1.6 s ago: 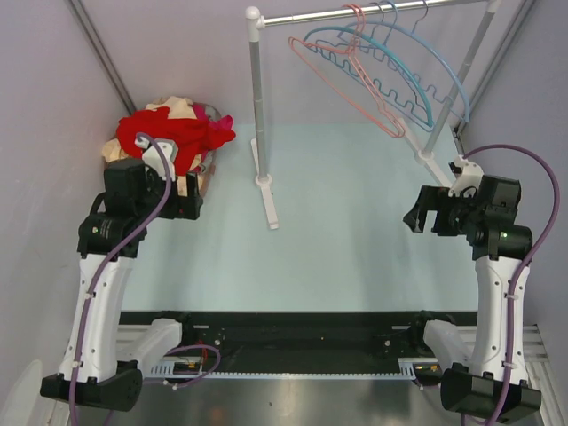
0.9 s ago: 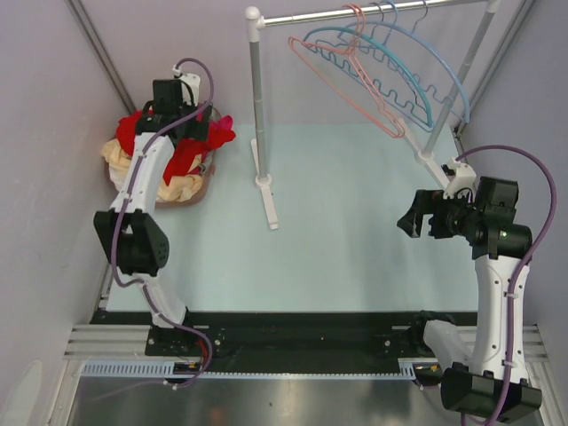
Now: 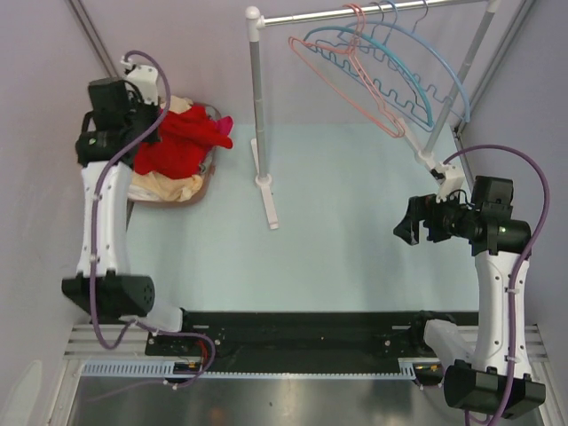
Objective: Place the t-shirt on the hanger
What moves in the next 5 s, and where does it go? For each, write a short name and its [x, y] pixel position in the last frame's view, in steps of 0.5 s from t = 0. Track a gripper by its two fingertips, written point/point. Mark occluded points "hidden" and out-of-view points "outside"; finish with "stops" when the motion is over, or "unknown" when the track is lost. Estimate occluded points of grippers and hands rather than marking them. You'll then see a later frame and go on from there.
red t-shirt: [176, 142] [222, 185] [268, 228] [312, 269] [315, 262] [318, 254] [316, 220] [313, 191] [309, 217] [311, 239] [306, 240]
robot's left gripper: [156, 125]/[156, 125] [204, 116]/[204, 116] [252, 200]/[263, 217] [250, 256]/[254, 284] [263, 275]/[263, 283] [258, 226]/[258, 226] [223, 164]/[223, 164] [215, 144]/[215, 144] [260, 209]/[260, 209] [244, 192]/[244, 192] [225, 205]/[225, 205]
robot's right gripper: [395, 230]/[423, 223] [390, 227]/[414, 212] [379, 239]/[400, 220] [355, 272]/[369, 250] [356, 261]/[356, 261] [387, 219]/[387, 219] [437, 153]/[437, 153] [454, 125]/[454, 125] [429, 159]/[429, 159] [336, 184]/[356, 167] [310, 261]/[323, 243]

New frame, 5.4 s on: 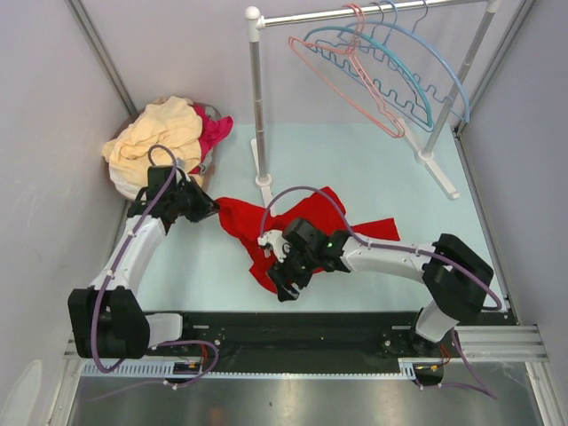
red t-shirt: [304, 240] [304, 241] [304, 241] [305, 239] [309, 236] [318, 248] [321, 247] [328, 208] [327, 191] [305, 236] [298, 255]
robot's left gripper: [220, 208]/[220, 208] [223, 223]/[223, 223] [223, 222]/[223, 222] [222, 218]/[222, 218] [213, 247]/[216, 253] [254, 250]/[255, 279] [300, 272]/[292, 301] [293, 262]/[293, 262] [216, 153]/[216, 153] [219, 209]/[219, 209] [187, 223]/[208, 235]
robot's right gripper: [281, 298]/[290, 282] [339, 221]/[339, 221] [303, 276]/[317, 256] [291, 275]/[291, 275] [339, 213]/[339, 213] [352, 234]/[352, 234] [355, 231]/[355, 231] [377, 213]/[377, 213] [431, 110]/[431, 110] [379, 207]/[379, 207] [344, 230]/[356, 207]

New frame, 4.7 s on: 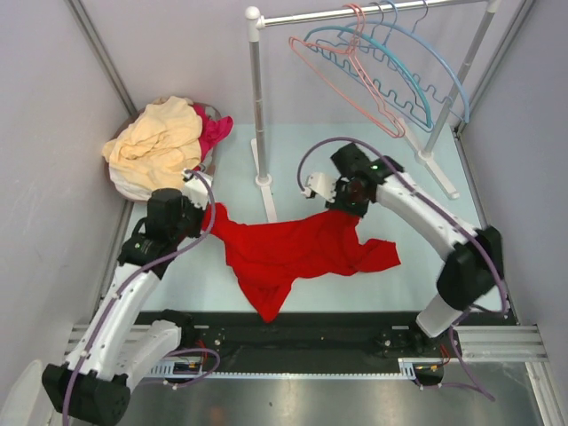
red t-shirt: [297, 253] [299, 256] [299, 256] [299, 256] [299, 256] [299, 250] [307, 252] [321, 264] stops
pink wire hanger: [347, 75] [347, 75] [347, 75] [347, 75] [347, 75] [347, 75] [335, 73] [323, 73] [328, 78] stops
robot's left gripper: [200, 215]/[200, 215] [225, 223]/[236, 243] [283, 250]/[285, 270] [288, 241]/[292, 259] [292, 238]/[296, 256] [283, 231]/[283, 231] [261, 173]/[261, 173] [264, 267]/[264, 267] [271, 250]/[273, 258] [247, 228]/[258, 259] [245, 211]/[261, 240]
robot's right gripper: [351, 216]/[353, 209] [358, 234]/[371, 219] [350, 249]/[362, 241] [362, 239]/[362, 239] [366, 238]/[366, 238] [377, 229]/[377, 229] [422, 164]/[422, 164] [416, 251]/[416, 251] [411, 251]/[412, 250] [401, 235]/[420, 212] [341, 130]/[364, 112]

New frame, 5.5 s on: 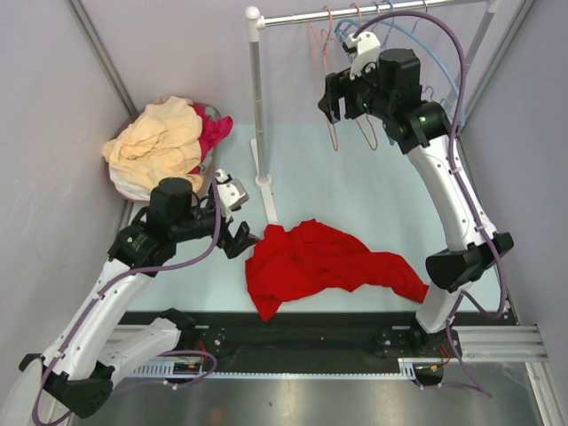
red t-shirt: [324, 265] [324, 265] [324, 265] [324, 265] [324, 265] [324, 265] [324, 265] [323, 265] [318, 264] [313, 264] [311, 264]
pink wire hanger: [326, 77] [326, 79] [339, 89] [352, 185] [364, 256] [361, 271] [354, 270] [335, 256] [318, 246] [309, 242] [307, 241]
robot's left gripper: [242, 209]/[259, 237] [241, 207]/[258, 235] [238, 205]/[257, 233] [247, 226]/[260, 253] [281, 246]/[284, 267] [292, 249]/[293, 263] [292, 257]/[292, 257] [288, 243]/[288, 243] [282, 244]/[282, 244] [278, 235]/[279, 246] [245, 220]/[248, 242]
robot's right gripper: [320, 105]/[344, 93] [330, 102]/[330, 102] [345, 84]/[345, 84] [366, 205]/[366, 205] [391, 277]/[391, 277] [386, 283]/[386, 283] [381, 283]/[381, 283] [361, 270]/[361, 270] [340, 254]/[340, 254] [322, 250]/[322, 250] [323, 252]/[323, 252]

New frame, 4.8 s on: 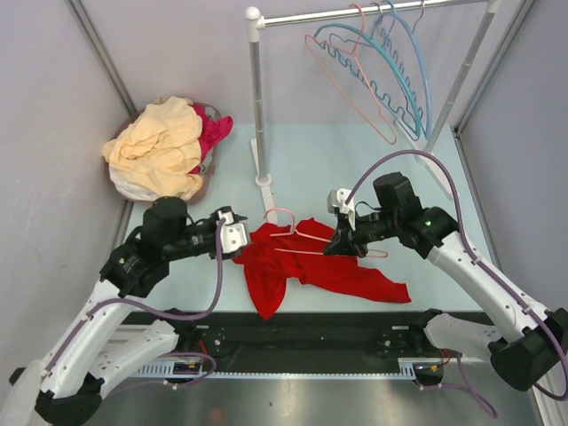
red t-shirt: [311, 264] [311, 264] [303, 263] [301, 259] [301, 259] [294, 254] [292, 254] [291, 252] [294, 252] [298, 250] [302, 248]
pink wire hanger: [307, 241] [306, 242] [300, 240] [301, 217] [299, 215] [283, 194] [280, 188] [277, 186] [279, 206] [287, 224] [297, 224]
robot's left gripper: [249, 220]/[253, 240] [252, 235]/[253, 250] [271, 243]/[272, 244] [276, 223]/[276, 223] [273, 226]/[273, 226] [264, 211]/[265, 212] [266, 210]/[266, 210] [262, 207]/[263, 208] [258, 212]/[259, 213] [247, 236]/[247, 237] [258, 232]/[258, 233]
robot's right gripper: [323, 252]/[323, 252] [322, 253]/[322, 253] [312, 250]/[312, 249] [328, 213]/[347, 193] [324, 206]/[351, 190] [348, 199]/[375, 184] [293, 231]/[316, 215] [293, 230]/[313, 217] [331, 219]/[331, 219] [351, 208]/[351, 208] [352, 205]/[352, 205]

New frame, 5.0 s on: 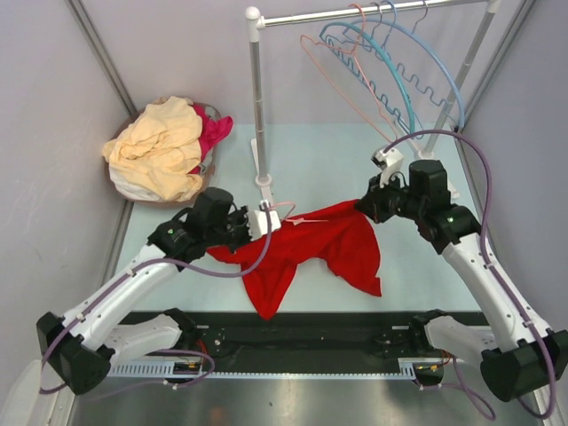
red t-shirt: [302, 248] [301, 249] [300, 252] [305, 254] [323, 255] [343, 261] [348, 265] [351, 265] [361, 259] [373, 246] [382, 231]
pink wire hanger: [296, 224] [303, 225] [308, 229] [318, 234] [344, 233] [361, 239] [361, 244] [366, 246] [393, 241] [409, 204] [408, 182]
robot's left gripper: [255, 233]/[255, 233] [276, 232]/[277, 232] [279, 237]/[279, 238] [272, 236]/[273, 239] [254, 223]/[261, 250] [252, 233]/[262, 264] [288, 223]/[292, 256] [320, 248]/[320, 249] [319, 211]/[324, 245] [291, 214]/[307, 237] [302, 247]/[320, 265]
robot's right gripper: [355, 205]/[355, 205] [331, 223]/[345, 197] [316, 228]/[321, 209] [306, 222]/[306, 222] [340, 224]/[340, 224] [376, 235]/[376, 235] [365, 238]/[365, 238] [363, 242]/[363, 242] [397, 232]/[397, 232] [413, 219]/[413, 219] [420, 174]/[420, 174]

